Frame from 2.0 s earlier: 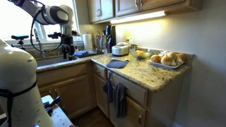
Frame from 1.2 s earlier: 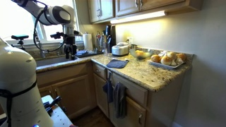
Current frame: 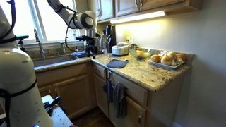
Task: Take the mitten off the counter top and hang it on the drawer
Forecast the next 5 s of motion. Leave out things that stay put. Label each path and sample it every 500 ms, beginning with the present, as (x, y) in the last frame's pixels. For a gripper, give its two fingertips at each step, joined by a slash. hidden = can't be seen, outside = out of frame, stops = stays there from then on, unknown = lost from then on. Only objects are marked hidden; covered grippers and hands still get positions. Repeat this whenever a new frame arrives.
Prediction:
gripper: (94, 59)/(89, 57) (94, 59)/(89, 57) (100, 58)/(94, 58) (107, 59)/(101, 58) (113, 60)/(107, 59) (114, 61)/(108, 60) (115, 62)/(110, 61) (120, 62)/(114, 62) (123, 64)/(116, 63) (125, 63)/(118, 62) (126, 63)/(119, 63)

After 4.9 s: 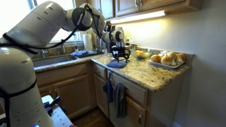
dark blue pot holder mitten: (118, 64) (118, 64) (118, 64) (117, 64) (117, 63) (114, 62) (110, 60) (107, 61) (106, 61) (101, 62) (97, 69)
gripper: (126, 63)/(119, 62) (127, 64)/(119, 64) (126, 64)/(119, 64) (126, 65)/(120, 64) (123, 64)/(121, 64) (118, 61)/(118, 61) (113, 58)/(112, 58) (110, 59)/(109, 59) (109, 59)/(109, 59) (104, 58)/(104, 58) (100, 64)/(99, 64)

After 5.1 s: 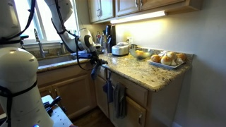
dark blue pot holder mitten: (96, 71) (95, 78) (95, 78) (95, 82) (96, 86) (96, 85) (96, 83) (96, 82) (97, 83) (99, 85) (99, 87)
gripper: (99, 67)/(99, 67) (98, 74)/(97, 74) (98, 74)/(98, 74) (98, 78)/(98, 78) (98, 82)/(98, 82) (99, 87)/(99, 87) (97, 84)/(97, 84) (99, 77)/(99, 77) (102, 79)/(102, 79) (102, 81)/(102, 81) (102, 83)/(102, 83)

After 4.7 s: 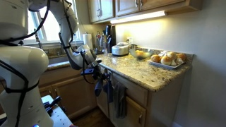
dark blue pot holder mitten: (99, 86) (99, 88) (99, 90) (100, 89) (99, 87) (98, 86) (97, 88) (99, 91) (99, 91) (104, 91) (109, 93)
gripper: (102, 82)/(102, 82) (102, 83)/(101, 83) (102, 86)/(101, 86) (102, 85)/(102, 85) (103, 83)/(102, 83) (100, 82)/(100, 82) (100, 83)/(100, 83) (101, 87)/(101, 87) (102, 87)/(102, 87) (102, 87)/(101, 87) (104, 86)/(99, 86)

